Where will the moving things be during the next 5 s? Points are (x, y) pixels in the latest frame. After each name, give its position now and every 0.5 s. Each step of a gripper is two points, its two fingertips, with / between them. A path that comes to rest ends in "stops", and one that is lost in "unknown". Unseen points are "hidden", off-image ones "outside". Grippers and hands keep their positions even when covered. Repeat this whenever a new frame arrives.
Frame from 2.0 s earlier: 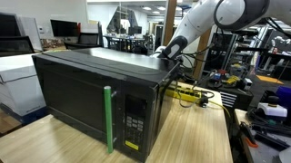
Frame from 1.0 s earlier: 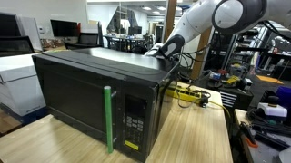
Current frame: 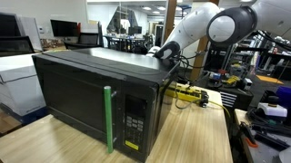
black power plug with grey cord: (190, 84) (190, 84) (189, 84) (189, 84) (189, 85) (189, 85) (189, 85) (192, 88) stops
robot gripper: (189, 84)/(191, 82) (188, 84)/(190, 82) (187, 84)/(189, 83) (187, 85)/(189, 83) (187, 85)/(189, 83) (187, 85)/(189, 83) (187, 86)/(189, 84) (188, 87)/(190, 85) (187, 88)/(191, 83) (182, 87)/(188, 82) (177, 77)/(184, 73)

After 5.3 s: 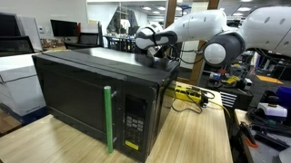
robot gripper: (175, 71)/(181, 67) (178, 66)/(184, 63) (189, 62)/(193, 58) (198, 59)/(201, 56) (202, 57)/(204, 55) (202, 58)/(204, 56) (200, 65)/(204, 62) (214, 74)/(221, 71) (230, 83)/(241, 80) (219, 71)/(242, 64) (214, 68)/(238, 60)

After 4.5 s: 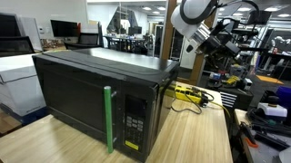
robot gripper: (218, 70)/(242, 62) (214, 68)/(237, 60) (203, 69)/(220, 64) (196, 73)/(205, 71) (196, 79)/(200, 77) (195, 84)/(199, 79) (190, 85)/(198, 80) (188, 84)/(197, 81) (190, 86)/(198, 84) (191, 89)/(198, 85) (190, 90)/(197, 86)

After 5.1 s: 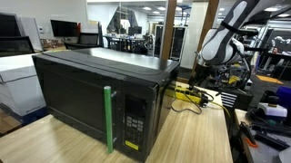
black power plug with grey cord: (194, 90) (194, 90) (194, 90) (194, 90) (194, 90) (195, 90) (197, 90) (202, 85) (202, 79) (202, 78) (207, 73)
robot gripper: (190, 90)/(197, 86) (191, 91)/(198, 88) (191, 91)/(198, 88) (192, 91)/(197, 89) (193, 91)/(196, 90) (194, 90)/(196, 89) (195, 91)/(198, 89) (201, 84)/(203, 83) (201, 79)/(203, 78) (201, 78)/(203, 76) (205, 74)/(207, 72)

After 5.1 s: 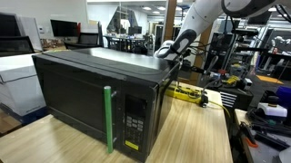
black power plug with grey cord: (207, 73) (206, 80) (205, 83) (204, 84) (203, 84) (202, 84) (202, 84) (202, 84) (202, 85) stops
robot gripper: (206, 74)/(207, 72) (204, 80)/(206, 78) (203, 84)/(205, 82) (202, 85)/(204, 82) (201, 85)/(203, 82) (201, 85)/(203, 82) (201, 85)/(203, 82) (201, 85)/(203, 82) (200, 85)/(202, 83) stops

